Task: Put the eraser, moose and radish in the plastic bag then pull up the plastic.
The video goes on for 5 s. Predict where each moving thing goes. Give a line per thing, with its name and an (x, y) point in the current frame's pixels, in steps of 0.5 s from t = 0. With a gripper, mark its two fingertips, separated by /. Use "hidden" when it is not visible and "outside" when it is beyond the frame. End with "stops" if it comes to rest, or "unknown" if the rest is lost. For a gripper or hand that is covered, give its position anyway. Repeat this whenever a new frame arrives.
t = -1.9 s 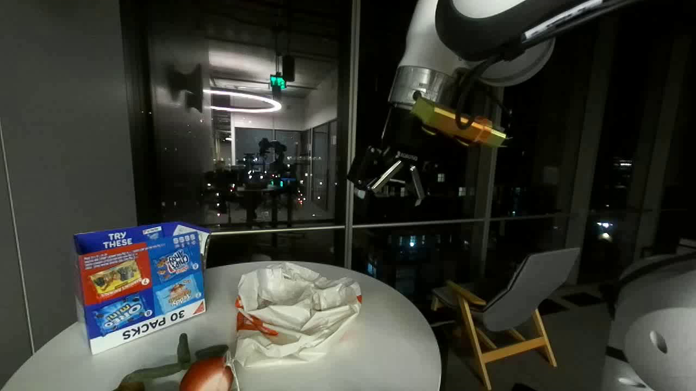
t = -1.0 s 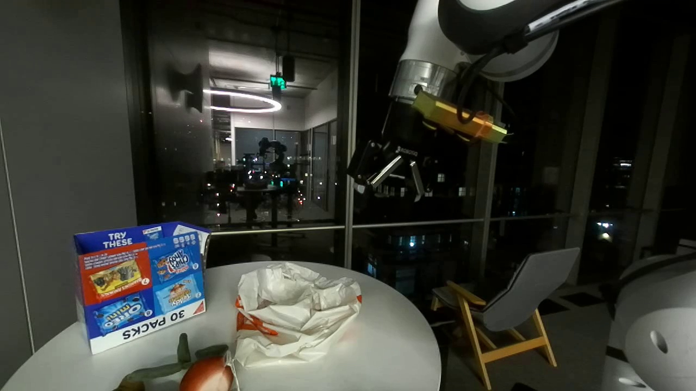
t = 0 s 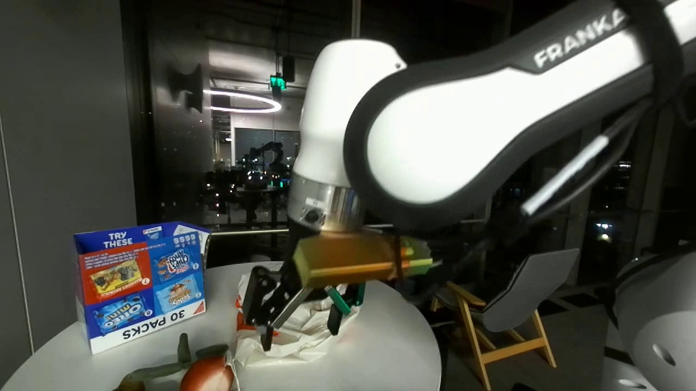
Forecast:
dark grey eraser: hidden hidden hidden hidden hidden hidden (281, 347) (278, 302) (282, 288) (291, 285) (290, 296)
gripper: (330, 328)/(269, 343) (330, 388)/outside outside outside outside outside (295, 337)/(265, 349) (289, 286)/(264, 295) (290, 285)/(270, 294) (297, 272)/(280, 283) (301, 282)/(282, 297)

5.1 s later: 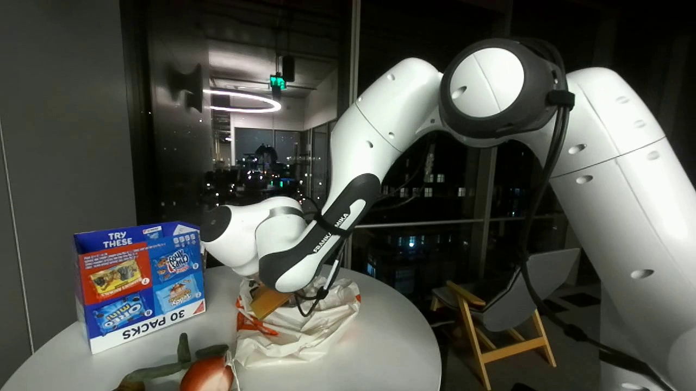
gripper: (302, 282)/(281, 298) (284, 271)/(252, 293) (248, 302)/(200, 330) (210, 389)/outside outside outside outside outside outside outside outside

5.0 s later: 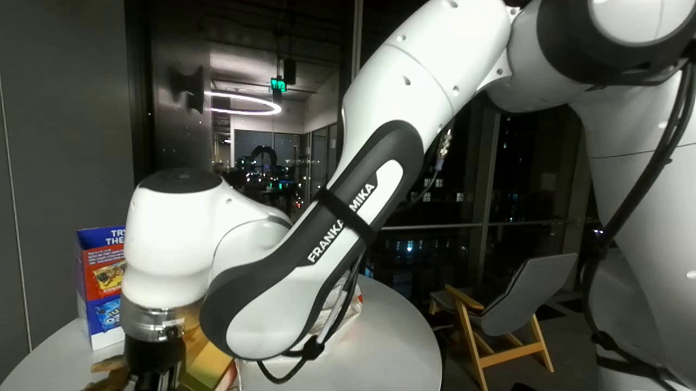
brown plush moose: (130, 380) (183, 299) (247, 258) (284, 268) (289, 292) (284, 311) (283, 314) (282, 311) (282, 311) hidden hidden
gripper: outside (186, 290)/(176, 297) (256, 252)/(248, 256) (292, 259)/(285, 263) (295, 286)/(288, 290) (278, 313)/(270, 317) (285, 319)/(277, 321) (277, 311)/(256, 316) (252, 325)/(206, 338) (234, 373)/outside (237, 359)/outside

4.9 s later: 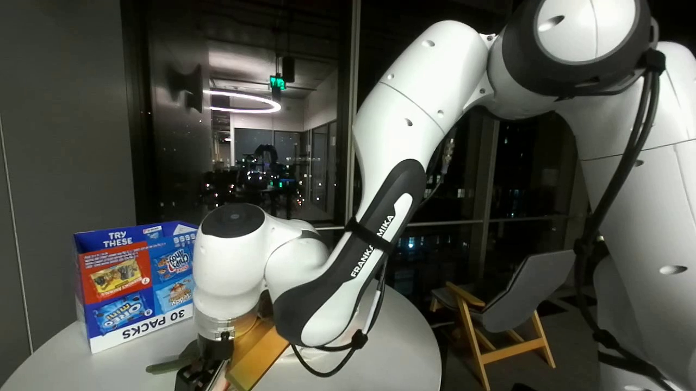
red plush radish with green leaves: (203, 366) (203, 366) (203, 365) (222, 323) (268, 280) (294, 275) (302, 295) (307, 308) stops
gripper: (238, 359)/outside (229, 357)/outside (215, 364)/(203, 378) (222, 329)/(214, 336) (272, 260)/(266, 264) (315, 258)/(309, 261) (310, 294)/(303, 298) (310, 300)/(294, 309) (301, 282)/(268, 301) (297, 280)/(262, 299) (273, 271)/(235, 288)

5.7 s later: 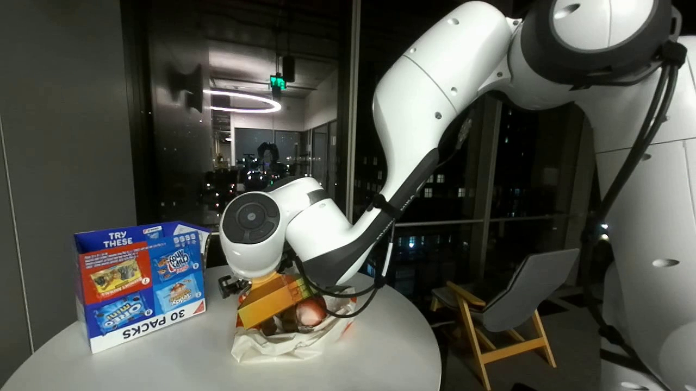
white plastic bag with orange print: (293, 320) (293, 320) (293, 320) (293, 320) (293, 320) (293, 319) (287, 318) (281, 316) stops
gripper: (274, 272)/(237, 290) (272, 278)/(235, 291) (270, 274)/(236, 287) (264, 278)/(233, 292) (255, 278)/(240, 285) (245, 284)/(243, 285) (228, 289)/(225, 290) (233, 271)/(230, 271) (246, 276)/(230, 278) (254, 297)/(221, 307) (242, 313)/(207, 322)

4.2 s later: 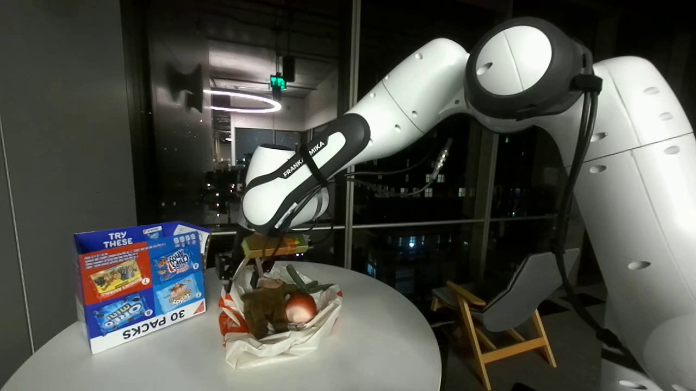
brown plush moose: (269, 310) (269, 310) (272, 307) (276, 305) (277, 304) (278, 304) stops
white plastic bag with orange print: (278, 315) (278, 315) (283, 313) (287, 311) (289, 311) stops
gripper: (252, 286)/(228, 290) (248, 305)/(214, 315) (248, 316)/(215, 327) (257, 309)/(229, 328) (257, 288)/(232, 311) (259, 292)/(233, 315) (279, 272)/(254, 295) (309, 245)/(285, 266) (314, 253)/(290, 273) (296, 277)/(274, 297) (297, 297)/(281, 320)

